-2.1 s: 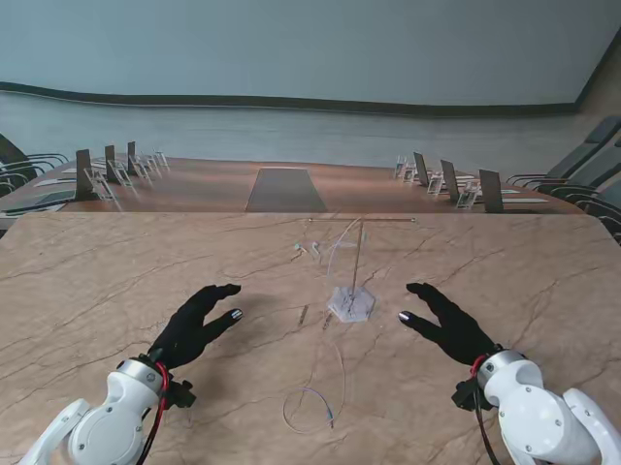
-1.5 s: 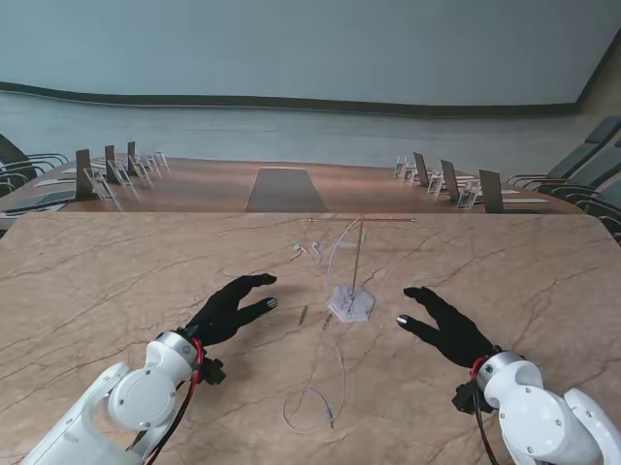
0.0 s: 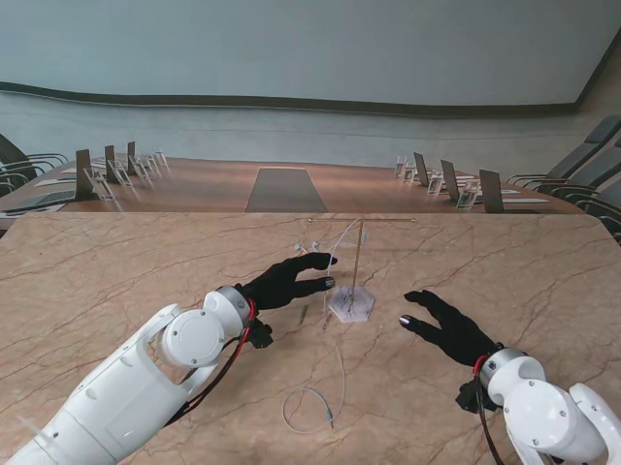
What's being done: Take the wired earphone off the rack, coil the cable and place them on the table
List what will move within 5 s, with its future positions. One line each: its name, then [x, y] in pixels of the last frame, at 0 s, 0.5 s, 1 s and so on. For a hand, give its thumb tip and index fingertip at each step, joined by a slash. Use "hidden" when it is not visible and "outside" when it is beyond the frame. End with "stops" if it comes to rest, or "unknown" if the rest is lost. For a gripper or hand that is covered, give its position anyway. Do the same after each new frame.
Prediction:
left black-gloved robot hand: [333, 282]/[336, 261] [340, 274]/[348, 263] [343, 275]/[344, 282] [343, 291]/[340, 299] [346, 306]/[342, 315] [349, 320]/[345, 328] [351, 332]/[347, 341] [352, 348]/[349, 357] [357, 359]/[354, 368] [359, 366]/[356, 376] [358, 366]/[355, 377]
right black-gloved robot hand: [401, 320]/[406, 296] [399, 321]/[404, 299] [397, 322]/[402, 302] [394, 323]/[399, 304] [389, 326]/[393, 306] [379, 321]/[382, 299] [367, 314]/[369, 290] [347, 298]/[347, 271] [339, 290]/[340, 261] [335, 281]/[334, 258] [335, 273]/[330, 264]

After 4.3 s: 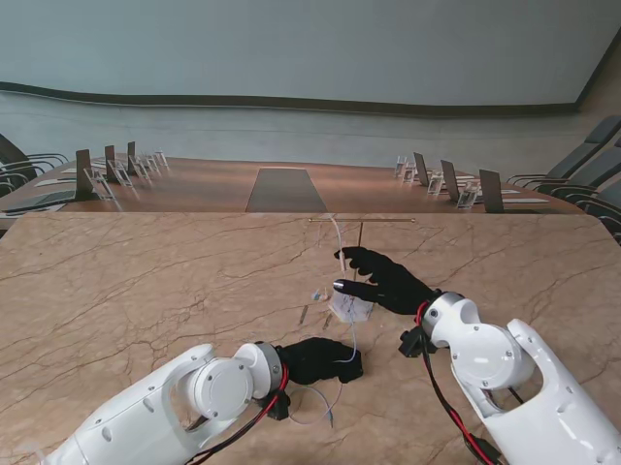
left black-gloved robot hand: [360, 365]/[357, 375] [359, 366]/[356, 376] [359, 366]/[357, 377] [352, 368]/[354, 358] [341, 359]/[344, 338] [335, 341]/[339, 323] [337, 322]/[341, 309] [339, 300]/[345, 297] [340, 276]/[349, 284] [343, 267]/[357, 280] [347, 259]/[364, 277]
right black-gloved robot hand: [335, 285]/[336, 255] [335, 277]/[332, 261] [338, 276]/[332, 269] [348, 281]/[340, 282] [355, 289]/[347, 294] [357, 306]/[350, 311] [360, 322]/[355, 328] [360, 330]/[355, 336] [361, 338]/[355, 343] [357, 342]/[351, 347] [353, 345]/[346, 351]

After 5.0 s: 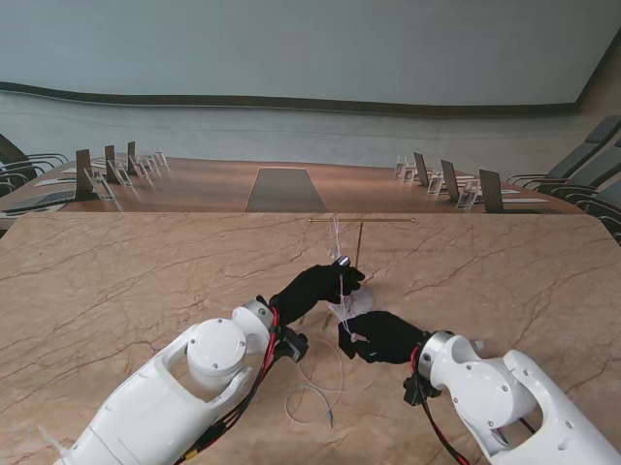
pastel wired earphone: [332, 333] [333, 333] [334, 333] [334, 333] [335, 333] [334, 330] [333, 324] [333, 318] [332, 314] stops
left black-gloved robot hand: [346, 260]/[364, 277] [350, 252]/[372, 270] [350, 244]/[375, 262] [354, 246]/[376, 258] [360, 246]/[376, 253] [360, 233]/[376, 239] [357, 217]/[376, 224] [355, 207]/[375, 213] [352, 198]/[371, 204] [352, 191]/[371, 197] [357, 195]/[377, 199]
right black-gloved robot hand: [353, 345]/[346, 351] [350, 347]/[344, 354] [350, 349]/[343, 356] [349, 349]/[343, 356] [349, 347]/[343, 354] [348, 339]/[341, 346] [346, 328]/[339, 334] [345, 321]/[338, 327] [343, 316]/[335, 322] stops

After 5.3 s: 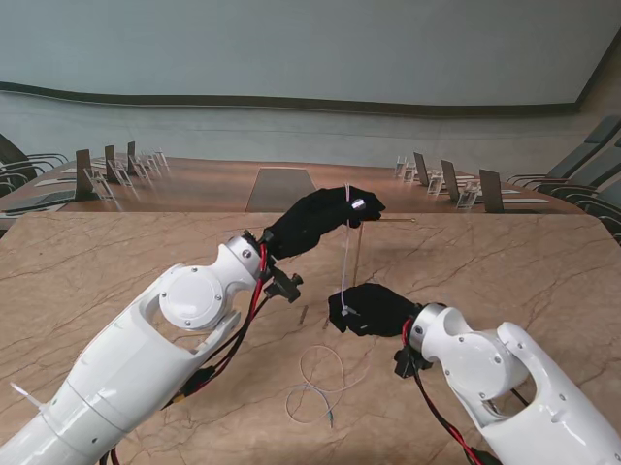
pastel wired earphone: [334, 316] [339, 326] [344, 336] [349, 347] [352, 347] [353, 347] [355, 347] [358, 345] [358, 341] [356, 339] [354, 338]
left black-gloved robot hand: [363, 203]/[384, 207] [371, 222]/[392, 225] [380, 242]/[400, 244] [389, 262]/[408, 264] [396, 268]/[416, 271] [399, 276]/[416, 280] [394, 285]/[405, 295] [386, 292]/[396, 310] [379, 292]/[395, 314] [376, 288]/[393, 314] [373, 281]/[392, 308]
right black-gloved robot hand: [345, 320]/[339, 325] [352, 328]/[345, 334] [360, 337]/[353, 343] [367, 346]/[360, 352] [368, 334]/[361, 339] [374, 318]/[368, 322] [388, 301]/[382, 300] [397, 288]/[390, 284] [396, 278]/[388, 274] [390, 277]/[382, 273] [386, 283]/[377, 279]

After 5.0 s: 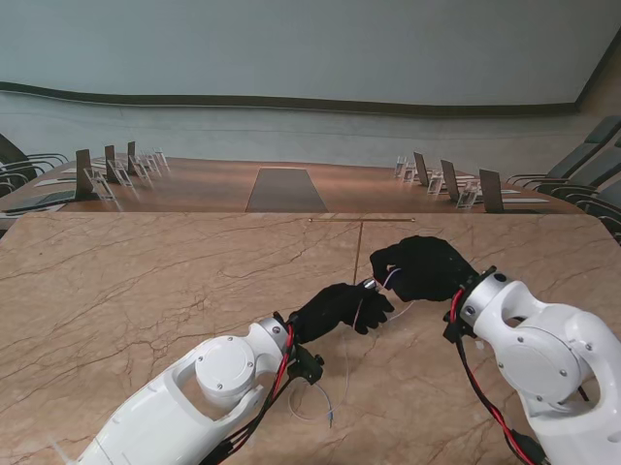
left black-gloved robot hand: [374, 282]/[393, 309] [366, 275]/[386, 300] [361, 266]/[381, 286] [356, 255]/[380, 272] [351, 247]/[382, 265] [350, 245]/[381, 259] [346, 242]/[380, 252] [353, 245]/[388, 256] [366, 255]/[402, 264] [369, 264]/[408, 274] [370, 272]/[408, 286]
right black-gloved robot hand: [386, 282]/[377, 278] [379, 291]/[371, 286] [370, 303]/[363, 296] [367, 325]/[359, 320] [366, 346]/[359, 343] [360, 351]/[354, 344] [359, 355]/[354, 343] [357, 359]/[348, 352] [358, 353]/[349, 346] [365, 337]/[356, 328] [381, 310]/[374, 300]

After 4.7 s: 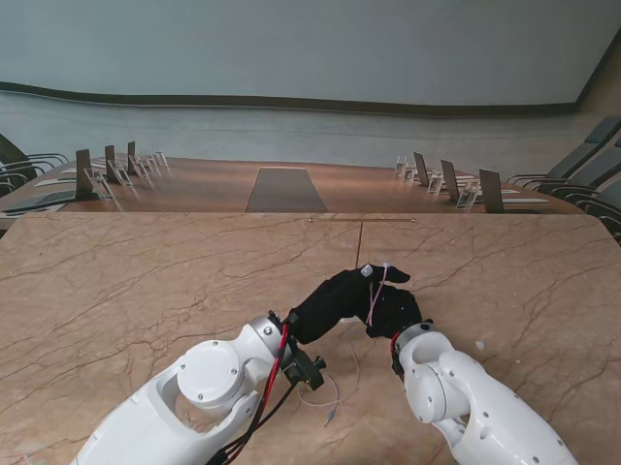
pastel wired earphone: [353, 334] [366, 326] [375, 319] [377, 316] [374, 316] [371, 316] [371, 318] [371, 325] [370, 331] stops
left black-gloved robot hand: [369, 267]/[409, 278] [371, 276]/[406, 294] [372, 282]/[404, 304] [372, 286]/[401, 313] [370, 283]/[397, 310] [363, 276]/[388, 298] [357, 267]/[384, 286] [357, 259]/[384, 278] [363, 260]/[390, 277] [372, 264]/[401, 282] [376, 270]/[407, 287]
right black-gloved robot hand: [369, 325]/[362, 316] [392, 296]/[384, 286] [405, 276]/[396, 266] [397, 264]/[387, 256] [389, 268]/[379, 263] [380, 284]/[369, 278] [378, 307]/[368, 298] [377, 336]/[369, 329] [370, 361]/[360, 354] [360, 370]/[351, 363] [357, 357]/[350, 348]

